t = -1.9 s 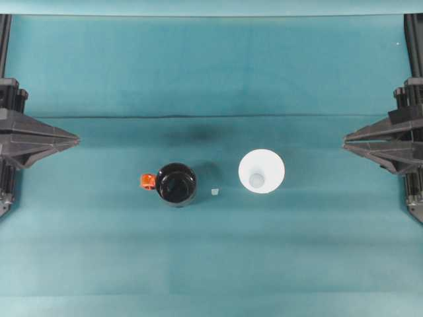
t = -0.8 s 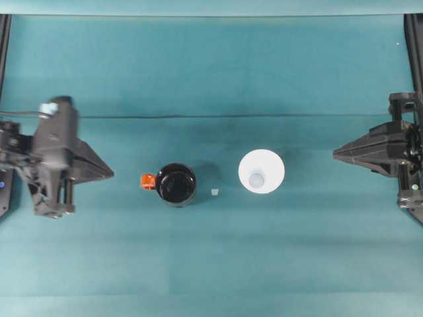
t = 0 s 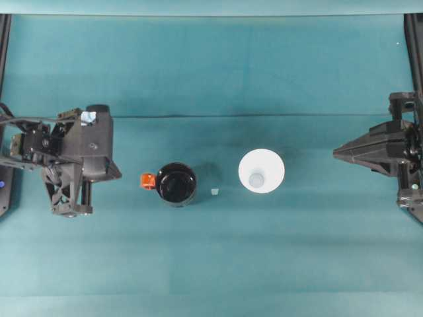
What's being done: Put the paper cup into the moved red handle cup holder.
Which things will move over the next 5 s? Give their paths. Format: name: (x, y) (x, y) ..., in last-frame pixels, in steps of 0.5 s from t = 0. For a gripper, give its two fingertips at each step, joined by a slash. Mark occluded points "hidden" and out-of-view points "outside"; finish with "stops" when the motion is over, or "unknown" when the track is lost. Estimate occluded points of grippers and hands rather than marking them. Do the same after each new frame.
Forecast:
black cup holder with red handle: (172, 184) (172, 184) (172, 184) (172, 184) (172, 184) (174, 184) (176, 184) (176, 178) (192, 173) (210, 171) (215, 174)
robot's left gripper: (122, 175)/(122, 177) (131, 157)/(130, 201) (145, 165)/(145, 206) (155, 164)/(154, 205) (156, 165)/(155, 205) (158, 177)/(157, 192) (163, 179)/(161, 191) (158, 169)/(157, 181) (170, 165)/(168, 178) (196, 163)/(195, 176) (196, 172)/(195, 184)

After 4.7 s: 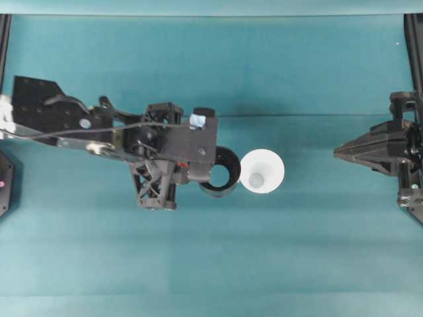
black cup holder with red handle: (216, 171) (214, 176) (212, 181) stops
robot's left gripper: (197, 164)/(195, 177) (198, 174)/(197, 186) (197, 177)/(196, 188) (197, 177)/(196, 188) (198, 166)/(195, 199) (190, 161)/(185, 201) (165, 149)/(160, 194) (150, 145)/(145, 191) (148, 146)/(142, 192) (142, 147)/(138, 193) (141, 147)/(136, 193)
robot's right gripper: (339, 152)/(339, 152) (339, 152)/(339, 151) (339, 152)/(339, 152) (339, 151)/(339, 151) (339, 152)/(339, 151) (339, 152)/(339, 152) (339, 154)/(339, 154) (329, 165)/(331, 146) (285, 168)/(302, 124) (260, 174)/(279, 134) (262, 173)/(279, 140)

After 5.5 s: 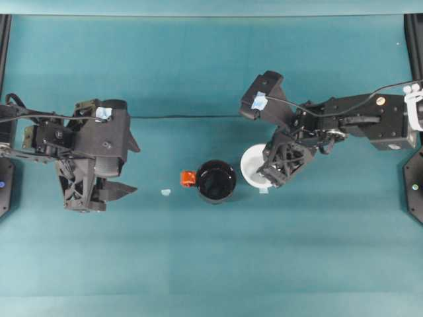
white paper cup: (263, 166) (270, 152) (267, 144) (223, 159) (216, 175) (217, 176) stops
robot's right gripper: (270, 156)/(271, 155) (273, 143)/(273, 143) (270, 126)/(270, 126) (219, 138)/(219, 138) (224, 163)/(224, 163) (222, 161)/(222, 161) (221, 162)/(222, 160) (211, 183)/(229, 148) (202, 170)/(222, 132) (203, 159)/(219, 113) (212, 166)/(222, 116)

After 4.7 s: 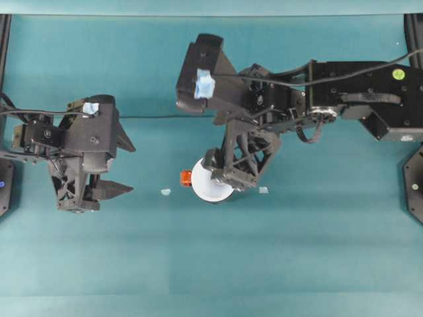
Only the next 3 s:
robot's left gripper: (136, 147)/(133, 193) (129, 143)/(125, 191) stops
robot's right gripper: (204, 165)/(218, 117) (221, 166)/(230, 115) (222, 168)/(230, 116) (223, 169)/(231, 118) (224, 170)/(232, 119) stops

